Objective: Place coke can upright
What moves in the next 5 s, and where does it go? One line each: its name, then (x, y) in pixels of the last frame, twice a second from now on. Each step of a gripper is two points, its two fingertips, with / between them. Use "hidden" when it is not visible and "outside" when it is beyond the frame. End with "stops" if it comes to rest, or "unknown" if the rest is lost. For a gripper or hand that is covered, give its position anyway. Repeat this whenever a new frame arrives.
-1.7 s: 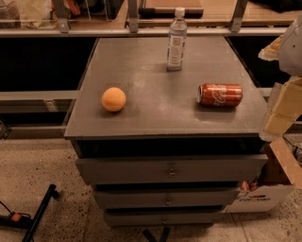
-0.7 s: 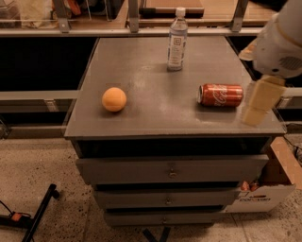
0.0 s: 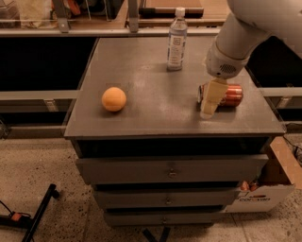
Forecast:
red Coca-Cola can: (220, 95) (220, 95) (220, 95) (220, 95) (220, 95) (220, 96) (220, 97) (221, 97) (223, 96) (228, 88) (234, 81)
robot gripper: (205, 117)/(204, 63) (205, 118)/(203, 65) (208, 122)/(206, 71) (209, 126)/(207, 76) (203, 125)/(201, 79) (202, 123)/(200, 82) (201, 121)/(198, 86) (200, 116)/(199, 93) (201, 113)/(200, 94) (205, 102)/(205, 84) (210, 94)/(209, 75)

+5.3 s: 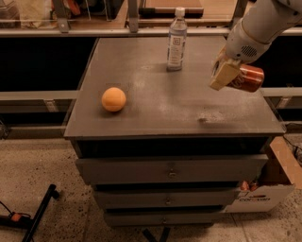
red Coca-Cola can: (238, 76) (240, 74) (234, 73) (228, 72) (223, 73) (219, 75) (218, 72) (222, 64) (224, 59) (222, 63) (224, 63)
robot gripper: (214, 88)/(213, 69) (215, 82)/(215, 64) (211, 75)/(213, 58) (207, 70)/(210, 55) (203, 69)/(207, 56) (200, 68)/(205, 56) (200, 64)/(205, 52) (203, 53)/(209, 43) (208, 45)/(213, 37) (209, 49)/(214, 40) (212, 49)/(217, 40)

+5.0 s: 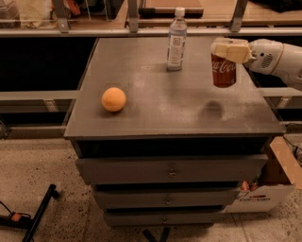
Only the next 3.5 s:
red Coca-Cola can: (224, 63) (228, 62) (233, 65) (236, 69) (239, 71) (243, 73) (249, 77) (246, 76)
robot gripper: (212, 49)/(217, 40) (216, 48)/(221, 38) (223, 52)/(226, 41) (227, 56)/(230, 45) (230, 58)/(234, 45) (234, 60)/(239, 46) (239, 64)/(244, 49) (236, 64)/(241, 47)

